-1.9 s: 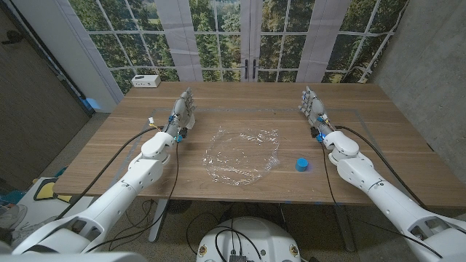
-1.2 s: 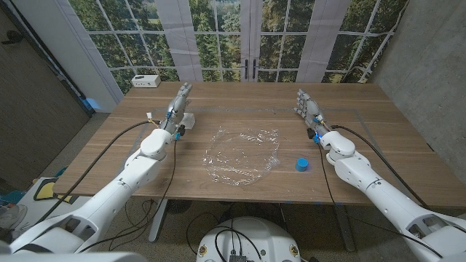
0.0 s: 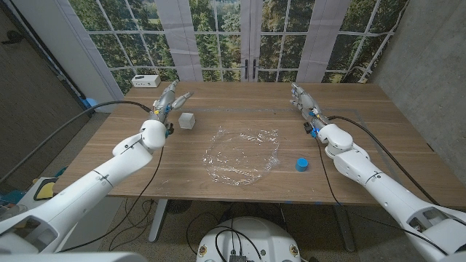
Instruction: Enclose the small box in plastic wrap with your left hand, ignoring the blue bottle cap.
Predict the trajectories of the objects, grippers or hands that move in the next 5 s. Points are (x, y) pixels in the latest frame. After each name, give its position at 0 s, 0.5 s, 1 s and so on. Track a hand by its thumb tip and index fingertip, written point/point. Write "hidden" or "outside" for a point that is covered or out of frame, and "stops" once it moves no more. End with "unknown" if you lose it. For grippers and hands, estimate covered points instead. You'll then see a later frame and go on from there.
small white box: (187, 121) (187, 121) (187, 121) (187, 121) (187, 121) (186, 121) (184, 120) hidden (189, 109) (196, 105) (205, 99)
left robot hand: (191, 93)/(177, 81) (191, 100)/(176, 85) (193, 107)/(177, 90) (194, 114)/(179, 96) (192, 118)/(182, 101) (191, 120)/(186, 106) (188, 123)/(187, 109) (186, 120)/(188, 107) (189, 114)/(193, 102) (198, 108)/(203, 96) (207, 103)/(212, 92)

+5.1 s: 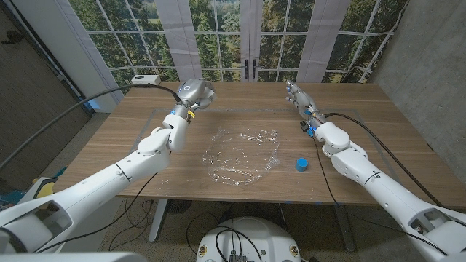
small white box: (208, 98) (220, 100) (232, 105) (243, 114) (250, 123) (254, 131) (254, 139) (252, 146) (250, 149) (249, 152) (247, 149)
left robot hand: (208, 102)/(214, 92) (220, 105)/(227, 94) (232, 109)/(239, 99) (242, 118)/(249, 108) (249, 127)/(256, 118) (252, 135)/(260, 127) (251, 142)/(261, 135) (248, 148)/(260, 141) (246, 150)/(258, 145) (245, 153)/(258, 148) (243, 150)/(257, 144)

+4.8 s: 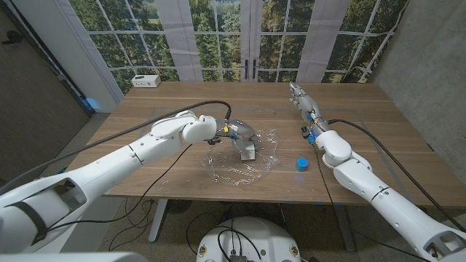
left robot hand: (243, 151)/(257, 147) (244, 148)/(257, 140) (248, 137)/(260, 130) (253, 128)/(264, 121) (263, 126)/(270, 118) (266, 128)/(272, 121) (269, 131)/(274, 123) (271, 135)/(275, 128) stops

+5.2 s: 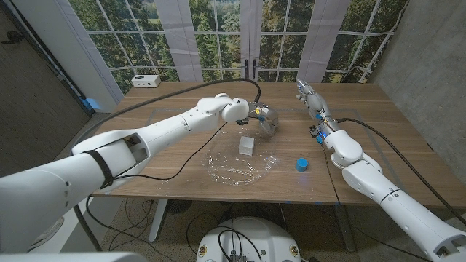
left robot hand: (271, 135)/(276, 130) (270, 131)/(275, 128) (267, 127)/(272, 124) (261, 132)/(266, 130) (256, 135)/(260, 132) (251, 139)/(255, 136) (245, 145)/(250, 140) (246, 150)/(249, 143) (243, 151)/(244, 143) stops
right robot hand: (296, 96)/(298, 79) (296, 95)/(299, 78) (296, 95)/(298, 77) (292, 96)/(294, 79) (289, 98)/(290, 80) (286, 99)/(287, 82) stops

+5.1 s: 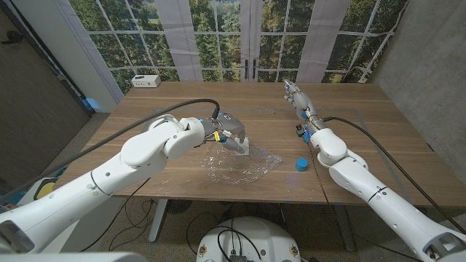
left robot hand: (243, 152)/(242, 143) (233, 156)/(237, 148) (228, 163)/(234, 148) (224, 170)/(231, 147) (219, 175)/(226, 148) (214, 178)/(220, 150) (212, 178)/(219, 151) (213, 177)/(219, 153) (213, 174)/(218, 152) (213, 171)/(217, 151) (212, 170)/(218, 149)
right robot hand: (285, 98)/(285, 80) (283, 99)/(284, 82) (281, 101)/(282, 83) (280, 102)/(280, 85) (278, 102)/(278, 85) stops

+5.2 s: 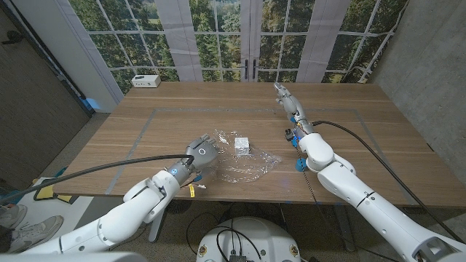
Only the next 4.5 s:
clear plastic wrap: (239, 157) (239, 157) (239, 157) (239, 157) (239, 157) (238, 156) (239, 155) (241, 154) (243, 153) (247, 152)
left robot hand: (212, 169)/(218, 148) (212, 171)/(219, 151) (213, 173)/(219, 153) (214, 174)/(220, 154) (217, 173)/(221, 152) (215, 166)/(219, 148) (216, 157)/(219, 141) (220, 149)/(224, 134) (228, 144)/(233, 130) (237, 141)/(242, 128)

